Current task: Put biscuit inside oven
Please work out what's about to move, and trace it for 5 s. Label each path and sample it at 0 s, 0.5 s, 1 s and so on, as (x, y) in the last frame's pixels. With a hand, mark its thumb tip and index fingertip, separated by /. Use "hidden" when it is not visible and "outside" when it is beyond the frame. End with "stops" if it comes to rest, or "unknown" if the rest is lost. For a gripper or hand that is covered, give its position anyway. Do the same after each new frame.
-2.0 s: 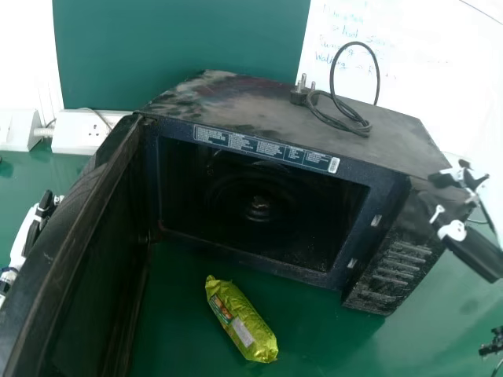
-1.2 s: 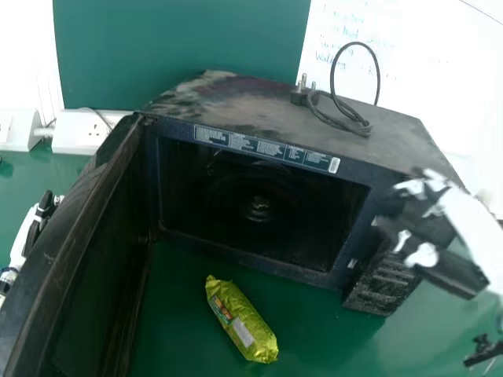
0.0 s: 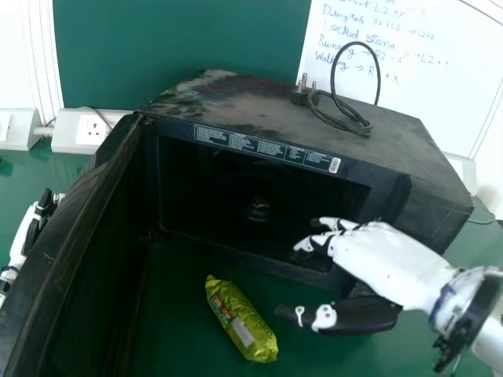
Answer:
yellow-green biscuit packet: (241, 320) (241, 320) (241, 320) (241, 320) (241, 320) (243, 318) (246, 318) (250, 320) stops
left robot hand: (68, 230)/(67, 196) (69, 229)/(70, 194) (71, 227)/(73, 192) (72, 226)/(76, 190) stops
right robot hand: (276, 311)/(290, 258) (266, 309)/(285, 262) (256, 307)/(280, 267) (244, 309)/(273, 273) (228, 315)/(260, 281) (216, 325)/(250, 290) (212, 331)/(247, 297) (218, 333)/(253, 301) (223, 334)/(259, 305) (224, 338)/(260, 306) (226, 341)/(261, 308)

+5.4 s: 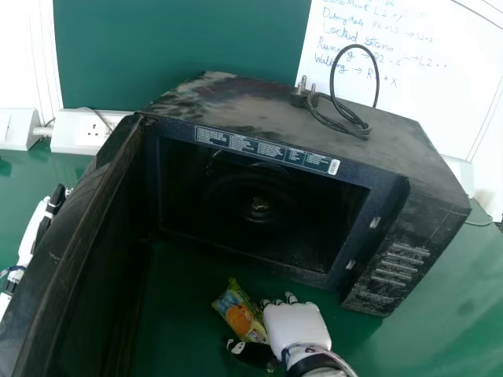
yellow-green biscuit packet: (251, 324) (251, 324) (248, 325) (247, 323) (255, 316) (273, 291) (269, 258) (254, 234) (246, 216) (244, 203) (243, 194)
right robot hand: (226, 343)/(262, 309) (224, 343)/(261, 308) (227, 340)/(259, 308) (231, 333)/(256, 305) (234, 321)/(261, 300) (251, 295)/(284, 276) (244, 261)/(280, 240) (233, 238)/(265, 218) (226, 221)/(256, 202) (225, 208)/(253, 189) (226, 199)/(252, 179)

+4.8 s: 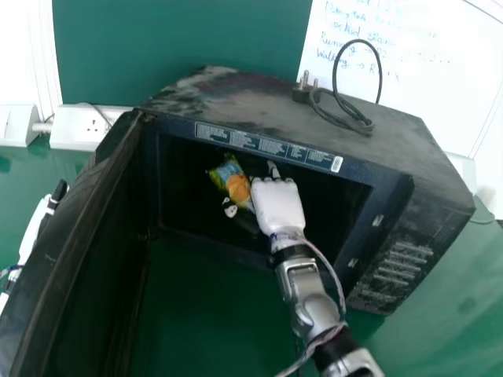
yellow-green biscuit packet: (243, 195) (244, 193) (245, 191) (243, 196) (240, 202) (238, 207) (238, 207) (240, 207) hidden hidden hidden
black microwave door: (83, 279) (83, 279) (83, 279) (83, 279) (83, 279) (83, 279) (83, 279) (102, 273) (188, 244) (258, 219) (262, 210)
left robot hand: (75, 225)/(79, 188) (75, 225)/(79, 188) (75, 226)/(79, 189) (75, 227)/(79, 190) (75, 227)/(79, 190) (75, 227)/(80, 191) (77, 227)/(82, 189) (87, 232)/(94, 187) (115, 236)/(118, 191) (138, 240)/(137, 195) (140, 244)/(138, 200)
right robot hand: (225, 200)/(251, 181) (227, 196)/(253, 176) (229, 192)/(255, 171) (230, 204)/(255, 180) (231, 217)/(256, 190) (233, 231)/(259, 202) (253, 251)/(277, 221) (322, 249)/(329, 216) (406, 211)/(405, 174) (474, 181)/(465, 141) outside

